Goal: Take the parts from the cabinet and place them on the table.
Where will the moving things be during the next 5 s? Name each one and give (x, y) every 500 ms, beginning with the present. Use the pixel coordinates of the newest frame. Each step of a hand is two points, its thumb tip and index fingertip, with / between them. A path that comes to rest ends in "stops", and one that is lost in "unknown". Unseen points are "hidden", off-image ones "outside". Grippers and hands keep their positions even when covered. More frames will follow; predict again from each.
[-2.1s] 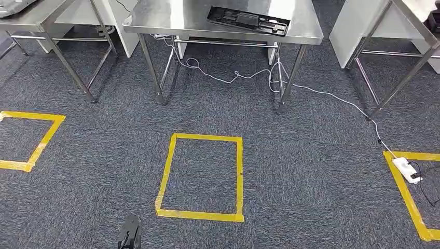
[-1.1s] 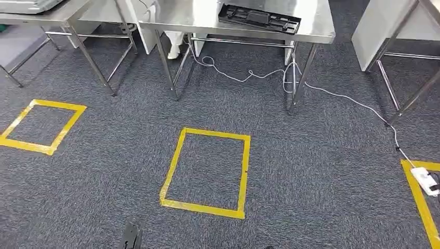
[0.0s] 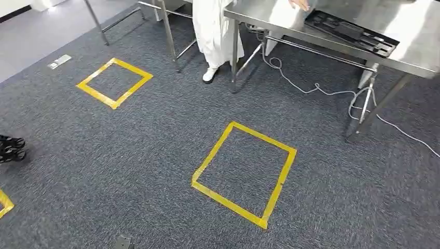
long black plastic panel: (351, 33) (398, 49) (397, 47) (239, 48) (143, 23) hidden hidden hidden (3, 88) (20, 80) (49, 74)
human hand on the left: outside outside (232, 17)/(228, 21) (203, 34)/(198, 37) (151, 15)/(149, 19) outside outside outside (22, 72)/(26, 84) outside (283, 101)/(278, 105)
human hand on the right: (294, 8)/(305, 10) (347, 27)/(355, 27) (340, 29)/(347, 29) (263, 4)/(270, 14) (130, 25)/(129, 36) (143, 45)/(145, 53) (156, 65)/(162, 69) (171, 59)/(176, 65) (203, 57)/(207, 62) (255, 65)/(258, 69) (366, 104)/(367, 110)

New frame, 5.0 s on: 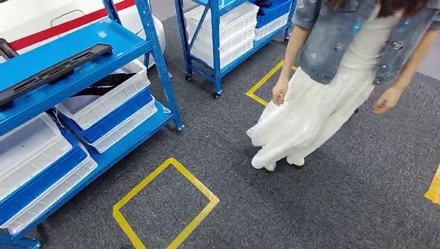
long black plastic panel: (52, 74) (84, 61) (121, 52) (158, 45) (193, 43) (231, 43) (282, 53) (292, 57) (309, 66) (306, 68) (316, 74)

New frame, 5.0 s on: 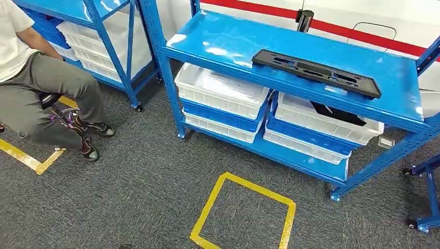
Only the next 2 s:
long black plastic panel: (316, 74) (317, 74) (314, 75) (300, 72) (286, 70)

